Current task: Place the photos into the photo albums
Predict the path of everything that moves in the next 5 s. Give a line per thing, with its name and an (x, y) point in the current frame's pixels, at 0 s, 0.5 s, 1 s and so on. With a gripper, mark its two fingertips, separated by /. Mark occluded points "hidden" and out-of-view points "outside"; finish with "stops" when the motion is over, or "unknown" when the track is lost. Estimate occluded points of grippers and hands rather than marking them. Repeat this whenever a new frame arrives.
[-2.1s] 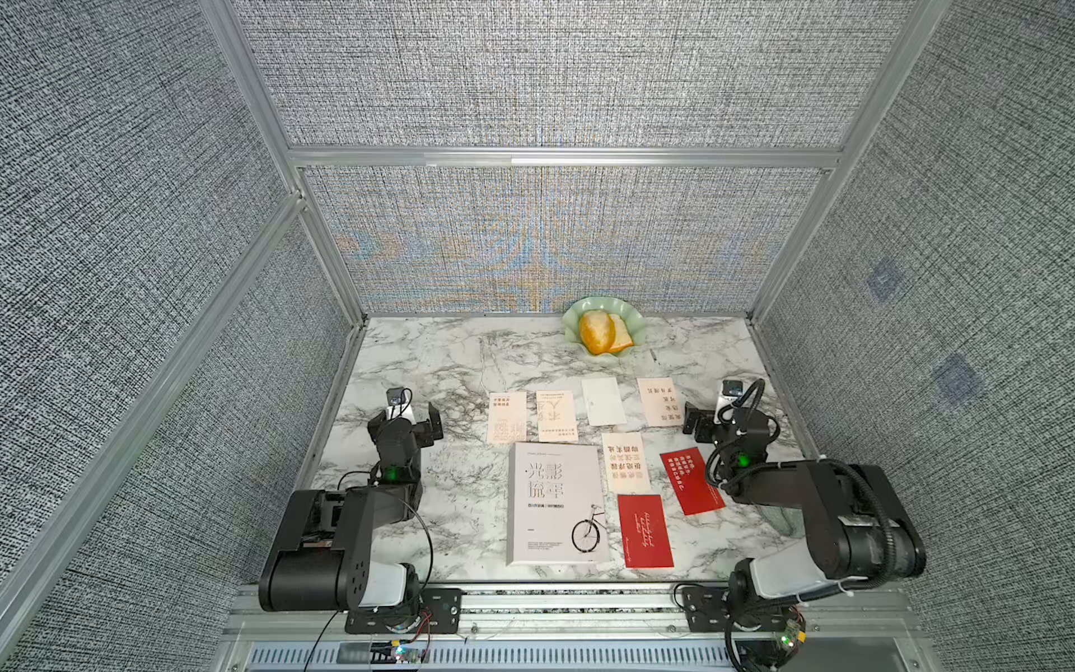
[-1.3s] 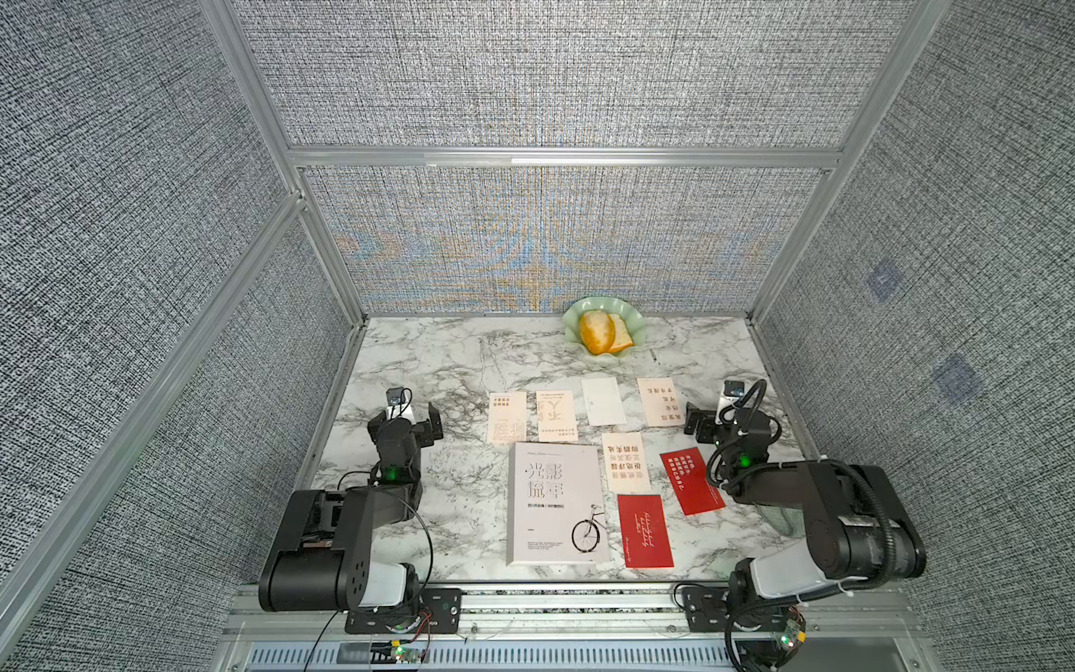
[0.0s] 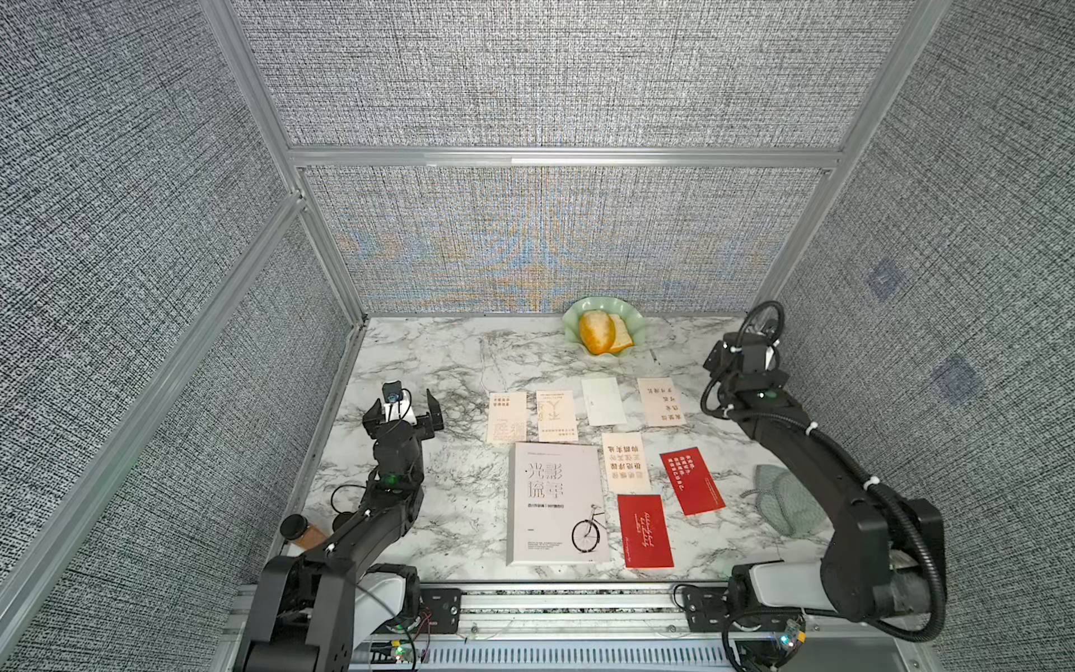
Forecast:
robot's left gripper: (381, 400)/(426, 391) (421, 395)/(462, 383) (477, 439)/(511, 436) (490, 488)/(522, 486) (497, 502)/(524, 501) (503, 504)/(528, 501) (506, 496)/(531, 493) (513, 489)/(537, 487) (518, 485)/(542, 483) (519, 483)/(543, 481) (508, 478)/(533, 476)
robot's right gripper: (726, 351)/(769, 372) (656, 368)/(698, 380) (593, 451)/(629, 455) (578, 493)/(610, 499) (570, 501)/(600, 508) (562, 489)/(589, 496) (561, 480)/(588, 486) (565, 475)/(594, 479) (568, 474)/(597, 477) (554, 471)/(584, 473) (529, 468)/(559, 467)

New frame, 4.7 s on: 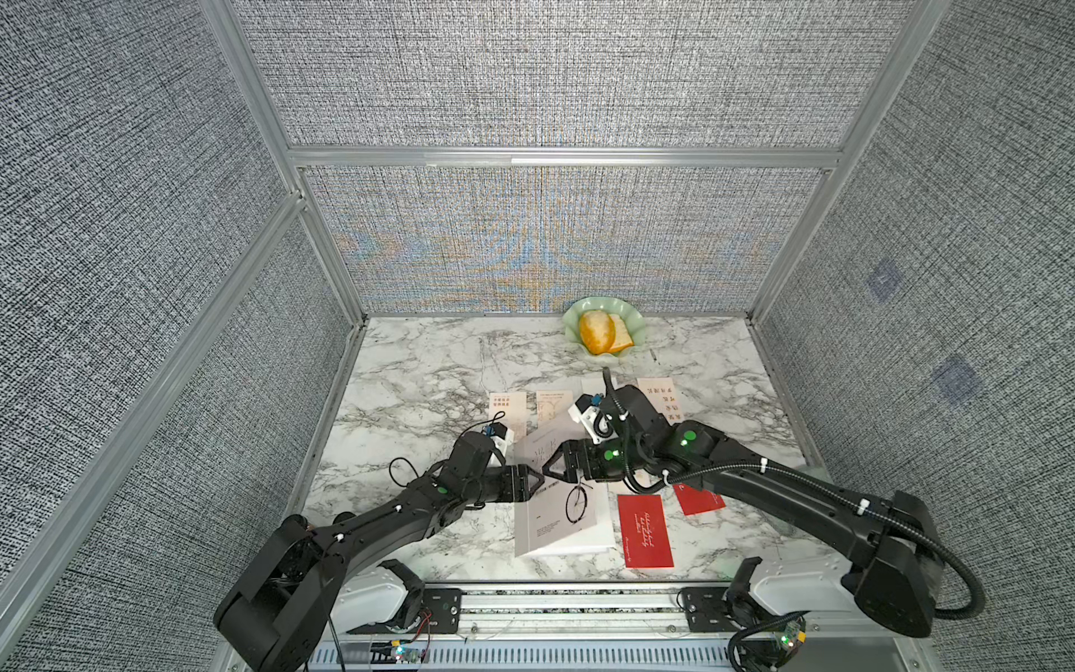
grey photo album with bicycle cover: (558, 484) (556, 488) (541, 492) (522, 496) (507, 499) (507, 499) (504, 497) (498, 496) (492, 494) (498, 492) (504, 492)
robot's left gripper: (519, 482)/(543, 480) (497, 478)/(525, 477) (460, 466)/(490, 459) (404, 451)/(438, 437) (415, 448)/(448, 437) (465, 466)/(493, 460) (482, 481)/(509, 477) (484, 485)/(510, 479) (480, 489)/(505, 483) (492, 483)/(515, 479) (499, 490)/(521, 486)
robot's right gripper: (543, 470)/(573, 470) (515, 465)/(545, 463) (477, 469)/(507, 465) (449, 462)/(476, 460) (484, 455)/(514, 454) (533, 472)/(568, 472) (559, 477)/(595, 478) (552, 479)/(586, 480) (553, 468)/(587, 467) (543, 472)/(576, 472) (548, 474)/(580, 475)

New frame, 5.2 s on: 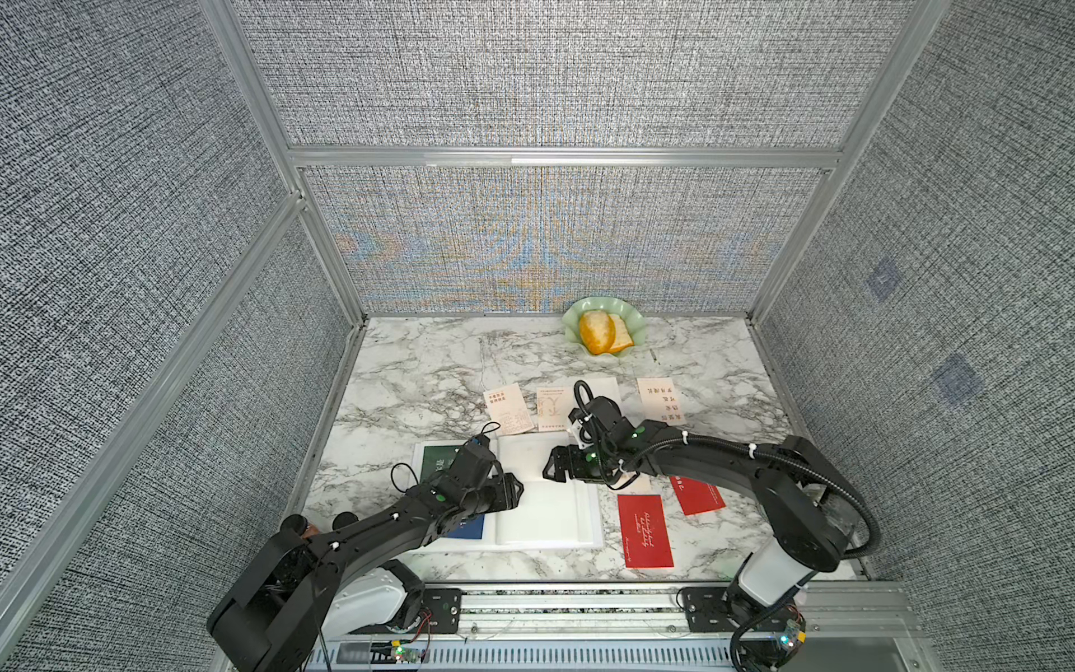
robot's left gripper: (500, 493)/(523, 489) (506, 497)/(528, 492) (484, 463)/(510, 458) (404, 431)/(436, 419) (396, 426)/(430, 414) (436, 427)/(466, 420) (463, 419)/(479, 413) (479, 404)/(488, 400) (490, 412)/(498, 407) stops
robot's right gripper: (544, 474)/(576, 476) (539, 473)/(570, 475) (521, 465)/(551, 465) (462, 466)/(492, 462) (459, 445)/(490, 444) (502, 433)/(534, 432) (522, 408)/(546, 406) (515, 395)/(537, 391) (515, 412)/(536, 407) (514, 422)/(535, 417) (512, 421)/(532, 419)

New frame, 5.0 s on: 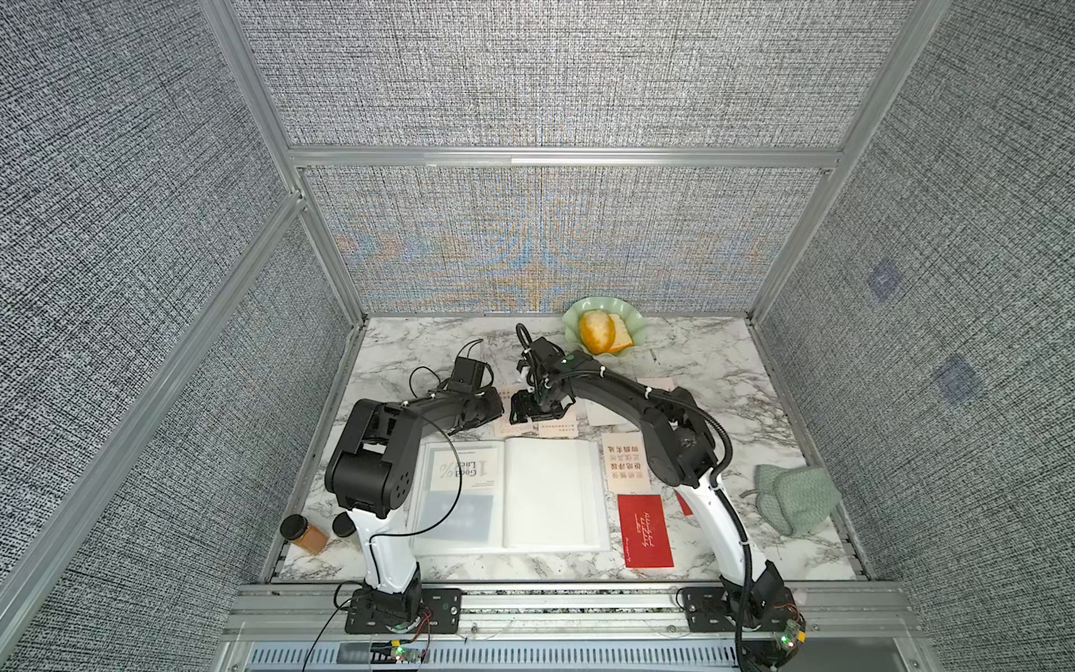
robot's right gripper: (512, 421)/(532, 419) (510, 416)/(532, 417) (512, 418)/(534, 420) (509, 418)/(531, 421) (509, 414)/(530, 420) (506, 407)/(526, 414) (507, 401)/(526, 410) (503, 394)/(520, 405) (504, 397)/(517, 403) (513, 404)/(515, 404) (517, 396)/(517, 396)

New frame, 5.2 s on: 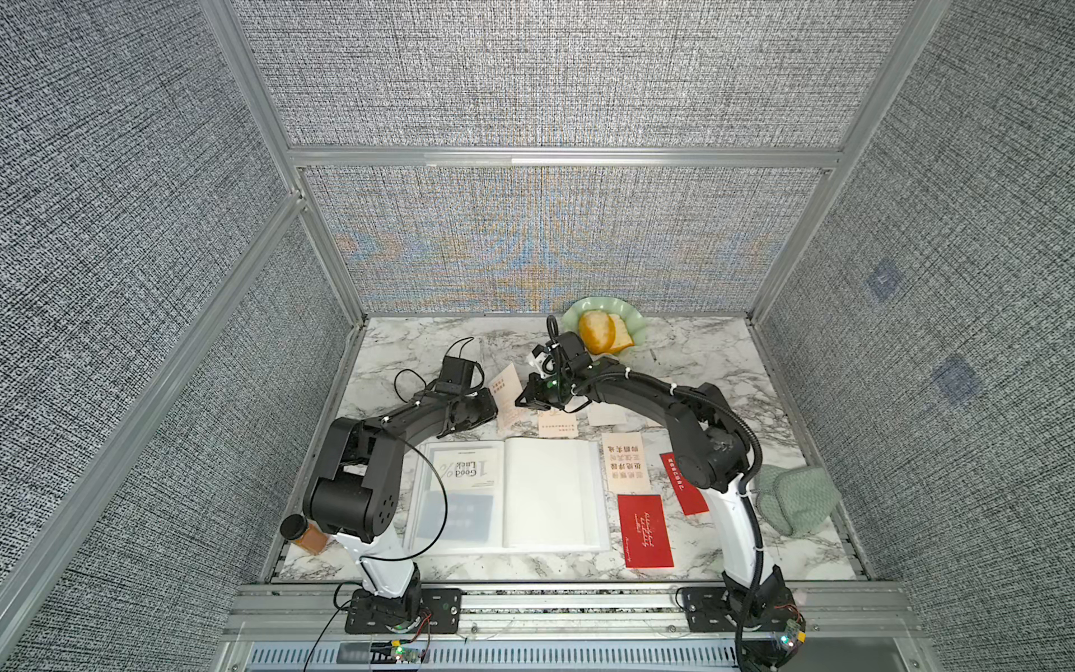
pale pink card with small orange text: (509, 398) (532, 378) (555, 412) (559, 449) (551, 457) (545, 452) (541, 441) (535, 425) (525, 420) (514, 416) (516, 425)
robot's left gripper: (487, 413)/(497, 408) (471, 388)/(498, 377) (478, 383)/(504, 376) (502, 402)/(519, 401) (519, 418)/(528, 420) (526, 428)/(528, 429) (525, 423)/(525, 423) (513, 403)/(513, 403) (496, 401)/(496, 401) (490, 409)/(490, 409) (484, 414)/(484, 414)
robot's right gripper: (517, 401)/(518, 401) (539, 371)/(540, 371) (574, 427)/(574, 427) (582, 463)/(582, 463) (565, 466)/(565, 466) (559, 459)/(559, 459) (563, 450)/(566, 449) (577, 445)/(586, 447) (560, 427)/(570, 434) (529, 412)/(537, 420) (524, 415)/(525, 416)

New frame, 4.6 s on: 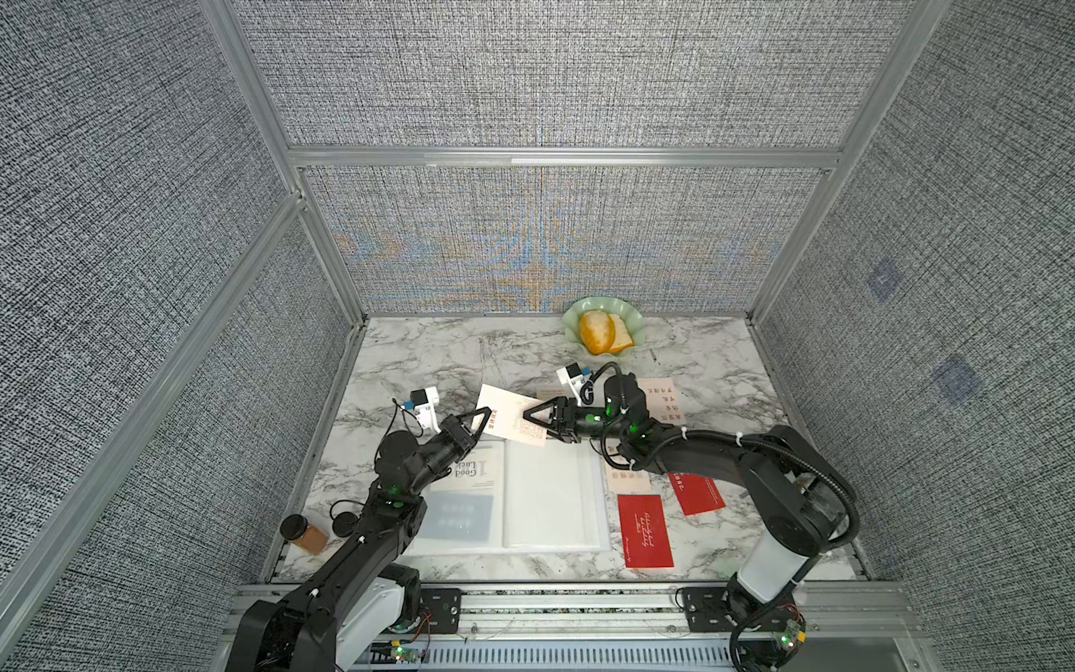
pale pink card with small orange text: (512, 415) (517, 428) (521, 440) (525, 470) (529, 485) (533, 501) (532, 508) (529, 512) (521, 514) (514, 509) (529, 489)
robot's left gripper: (489, 410)/(489, 410) (484, 415)/(484, 415) (465, 426)/(477, 415) (437, 455)/(455, 440) (434, 478)/(452, 463) (435, 489)/(453, 473) (434, 490)/(451, 474) stops
robot's right gripper: (525, 413)/(531, 421) (525, 415)/(525, 415) (535, 425)/(536, 425) (534, 474)/(534, 474) (528, 508)/(528, 508) (539, 500)/(539, 500) (541, 500)/(542, 500) (537, 504)/(537, 505) (530, 507)/(530, 507) (521, 501)/(522, 501) (531, 484)/(532, 484)

